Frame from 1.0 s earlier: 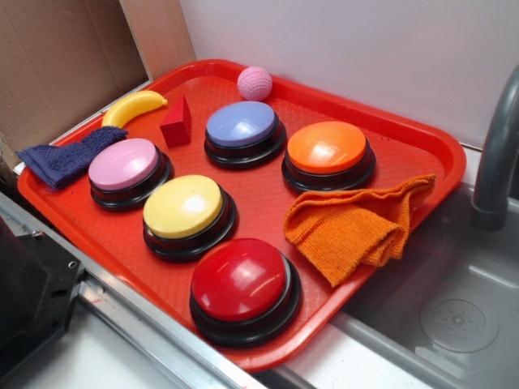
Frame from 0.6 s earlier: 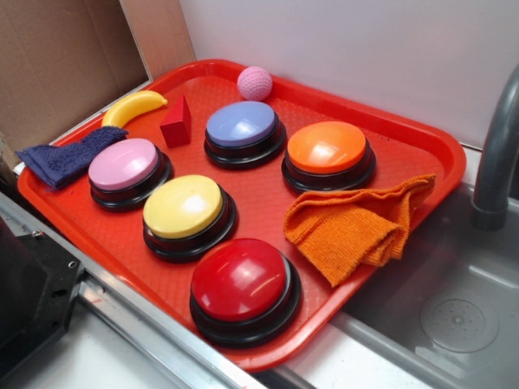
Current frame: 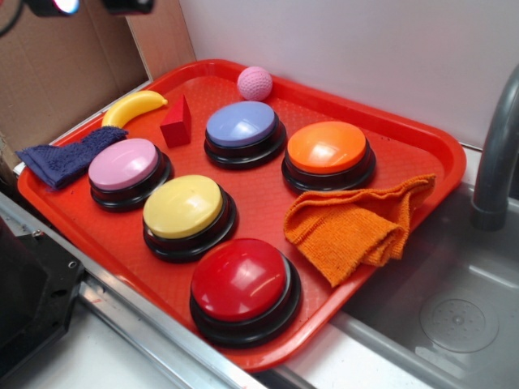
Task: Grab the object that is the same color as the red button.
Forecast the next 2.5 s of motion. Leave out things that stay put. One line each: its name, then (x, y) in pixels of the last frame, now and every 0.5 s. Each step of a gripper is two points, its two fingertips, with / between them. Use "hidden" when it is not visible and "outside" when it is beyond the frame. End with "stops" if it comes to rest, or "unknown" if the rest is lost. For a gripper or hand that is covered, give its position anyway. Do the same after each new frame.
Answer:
red triangular block: (177, 123) (177, 123) (177, 123) (177, 123) (176, 124) (164, 106)
robot's right gripper: (77, 14)/(139, 12) (138, 59)/(198, 45) (144, 94)/(197, 77) (150, 123)/(199, 105) (159, 130)/(201, 113) (167, 114)/(190, 108)

